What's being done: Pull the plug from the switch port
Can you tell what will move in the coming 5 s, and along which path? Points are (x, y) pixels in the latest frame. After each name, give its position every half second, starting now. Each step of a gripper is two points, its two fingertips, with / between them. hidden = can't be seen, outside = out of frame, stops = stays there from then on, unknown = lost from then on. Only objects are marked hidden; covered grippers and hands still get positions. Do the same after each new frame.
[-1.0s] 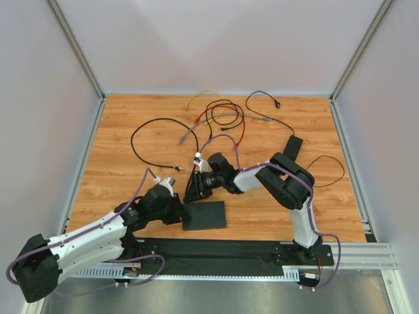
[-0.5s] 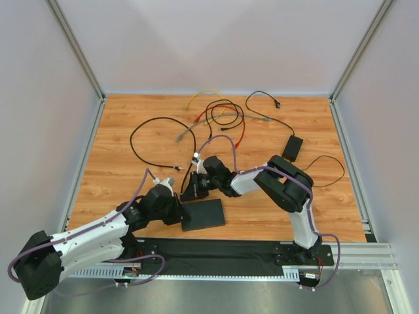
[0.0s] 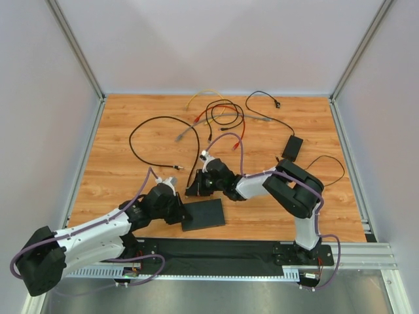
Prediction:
black network switch: (203, 215) (203, 215) (203, 215) (203, 215) (203, 215) (203, 215) (206, 210) (204, 205) (204, 204) (207, 204) (205, 198)
long black ethernet cable: (166, 145) (174, 125) (190, 116) (200, 116) stops
grey ethernet cable: (221, 121) (222, 114) stops
robot's left gripper: (191, 218)/(191, 218) (180, 206)/(182, 206) (178, 207)/(180, 207) (179, 207)/(183, 207) (173, 217)/(179, 215) (181, 220)/(185, 219) (186, 213)/(192, 212) (194, 165)/(206, 164) (177, 206)/(188, 202) (187, 208)/(197, 203) (203, 181)/(212, 177)
robot's right gripper: (187, 193)/(187, 193) (203, 143)/(203, 143) (237, 145)/(237, 145) (236, 145)/(249, 142) (221, 192)/(230, 190) (218, 214)/(224, 213) (220, 214)/(225, 214) (206, 221)/(218, 218) (217, 195)/(230, 191) (214, 200)/(220, 199) (207, 210)/(212, 209)

